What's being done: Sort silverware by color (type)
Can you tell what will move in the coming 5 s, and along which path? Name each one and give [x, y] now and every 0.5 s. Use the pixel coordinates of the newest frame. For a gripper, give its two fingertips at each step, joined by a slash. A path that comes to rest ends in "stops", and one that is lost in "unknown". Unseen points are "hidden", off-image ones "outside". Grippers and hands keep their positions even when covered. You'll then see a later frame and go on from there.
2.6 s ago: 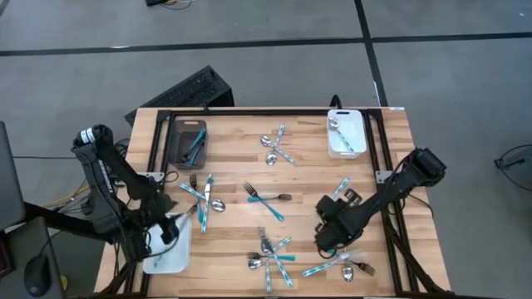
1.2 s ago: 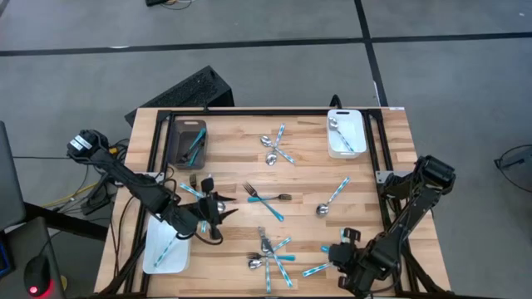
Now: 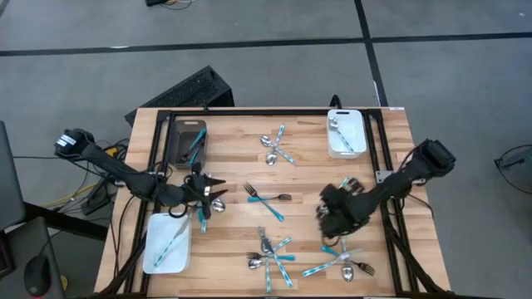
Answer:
spoon with blue patterned handle: [332, 197] [332, 197] [332, 197] [332, 197] [332, 197] [332, 197] [332, 197] [332, 197] [331, 187] [337, 149] [346, 123]
robot's left gripper: [226, 182]/[228, 189] [229, 147]/[232, 154] [208, 95]/[213, 99] [219, 85]/[225, 89] [213, 85]/[219, 89] [204, 93]/[210, 98] [207, 127]/[211, 132] [202, 127]/[208, 133] [187, 106]/[194, 109] [187, 106]/[194, 110] [190, 110]/[196, 113]
robot's right gripper: [333, 195]/[338, 190] [338, 167]/[343, 163] [356, 136]/[362, 133] [355, 128]/[360, 124] [350, 133]/[355, 129] [338, 149]/[340, 145] [337, 176]/[339, 171] [336, 198]/[337, 190] [336, 202]/[337, 197] [334, 144]/[335, 143] [348, 120]/[351, 118]

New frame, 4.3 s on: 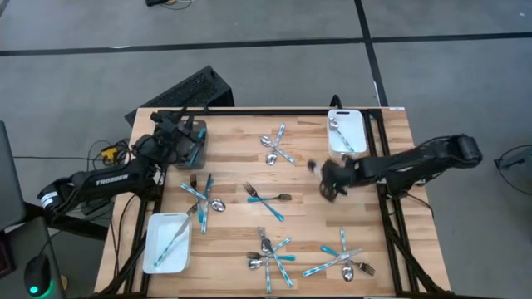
spoon with blue patterned handle: [329, 173] [349, 115] [342, 132] stops
robot's left gripper: [188, 107]/[194, 110] [187, 106]/[193, 109] [188, 109]/[195, 113] [189, 111]/[195, 115] [215, 142]/[217, 147] [225, 198]/[224, 204] [229, 202]/[229, 208] [227, 195]/[228, 201] [220, 173]/[223, 178] stops
robot's right gripper: [327, 177]/[328, 176] [346, 117]/[348, 116] [343, 127]/[351, 123] [332, 133]/[340, 127] [308, 175]/[313, 168] [308, 221]/[311, 214] [286, 237]/[289, 229] [279, 257]/[282, 249] [276, 245]/[280, 238] [268, 191]/[273, 185] [275, 201]/[278, 194]

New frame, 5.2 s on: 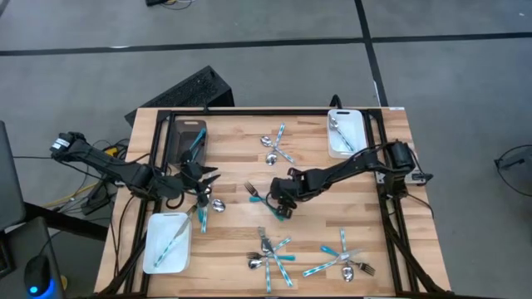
fork with teal handle: [271, 199] [276, 190] [276, 184] [268, 184] [265, 184] hidden [185, 169] [185, 163] [184, 156] [183, 149] [183, 149]
robot's left gripper: [218, 169]/[220, 174] [222, 165]/[225, 170] [245, 184]/[245, 190] [264, 179]/[264, 183] [263, 181]/[264, 182] [231, 158]/[231, 158] [190, 144]/[190, 144] [181, 148]/[182, 148] [193, 150]/[200, 154] [233, 195]/[235, 203] [230, 193]/[232, 201]
robot's right gripper: [279, 201]/[282, 194] [286, 193]/[289, 189] [280, 192]/[282, 187] [276, 190]/[278, 184] [273, 194]/[275, 188] [274, 182]/[278, 176] [278, 190]/[282, 183] [281, 191]/[286, 185] [283, 198]/[287, 192] [303, 235]/[306, 229] [331, 258]/[333, 252]

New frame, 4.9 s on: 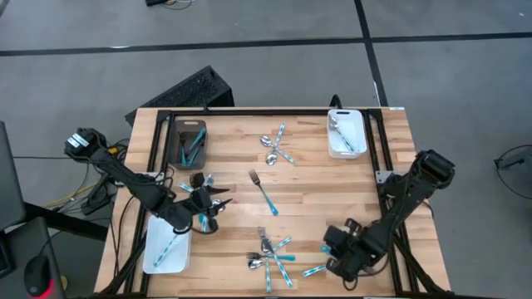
robot's left gripper: [230, 190]/[232, 198] [229, 193]/[231, 201] [226, 188]/[229, 195] [223, 158]/[227, 164] [212, 143]/[217, 148] [209, 130]/[214, 135] [213, 146]/[217, 151] [208, 172]/[212, 177] [200, 184]/[203, 189] [201, 184]/[204, 190] [204, 186]/[207, 192]
robot's right gripper: [331, 249]/[334, 244] [338, 257]/[341, 249] [337, 247]/[340, 237] [278, 173]/[282, 165] [270, 157]/[271, 148] [268, 134]/[272, 127] [249, 150]/[253, 144] [222, 181]/[226, 175] [208, 187]/[213, 182] [213, 190]/[218, 185] [214, 184]/[220, 179]

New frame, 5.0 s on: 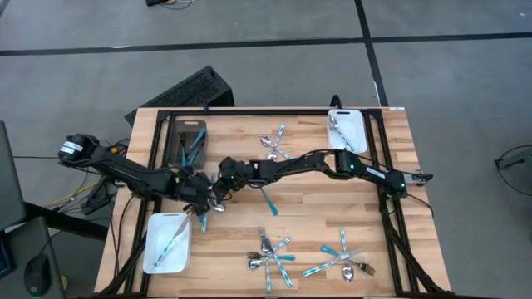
knife with blue patterned handle: [208, 203] [208, 204] [208, 204] [208, 203] [207, 203] [206, 203] [207, 204] [207, 205] [206, 222] [207, 235] [207, 236]
spoon with blue patterned handle: [204, 198] [205, 197] [205, 197] [205, 197] [205, 197] [205, 197] [206, 197] [207, 197] [209, 213] [213, 224] [214, 224]
robot's left gripper: [204, 186]/[207, 192] [210, 188]/[213, 194] [211, 190]/[214, 196] [212, 190]/[213, 190] [213, 191]/[213, 191] [210, 193]/[210, 193] [206, 189]/[209, 193] [212, 196]/[213, 196] [216, 198]/[216, 198] [217, 201]/[217, 201] [212, 214]/[213, 216]
robot's right gripper: [214, 184]/[220, 179] [220, 189]/[225, 184] [222, 188]/[226, 180] [222, 188]/[222, 179] [220, 189]/[218, 181] [218, 195]/[216, 187] [218, 185]/[219, 177] [218, 190]/[218, 181] [220, 206]/[217, 198] stops

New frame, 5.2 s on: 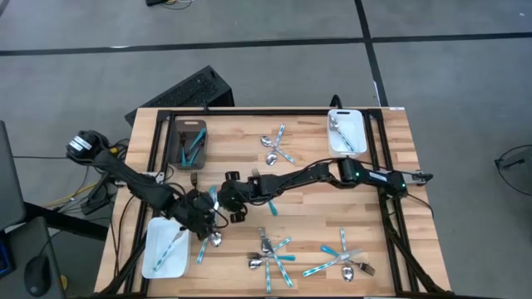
white plastic bin: [167, 248] [164, 247] [168, 240] [172, 235] [172, 236] [172, 239] [171, 241] [171, 243] [169, 245] stops
knife with blue patterned handle: [174, 241] [170, 241] [174, 235] [180, 229] [179, 231] [179, 235] [179, 239] [178, 242] stops
spoon with blue patterned handle: [214, 224] [214, 224] [214, 224] [214, 223] [217, 222] [223, 217] [228, 212] [232, 209] stops
utensil with teal handle: [204, 203] [204, 203] [206, 195] [209, 187] [210, 187] [213, 186] [216, 186] stops
robot's left gripper: [213, 214]/[215, 221] [212, 215]/[214, 220] [217, 212]/[217, 212] [219, 206]/[219, 206] [216, 200]/[216, 200] [211, 202]/[211, 202] [223, 203]/[224, 209] [225, 200]/[226, 206] [227, 205]/[227, 208] stops
robot's right gripper: [223, 204]/[222, 196] [223, 200]/[223, 192] [232, 207]/[232, 200] [228, 216]/[227, 208] [226, 215]/[226, 212] [241, 208]/[241, 208] [253, 202]/[253, 202] stops

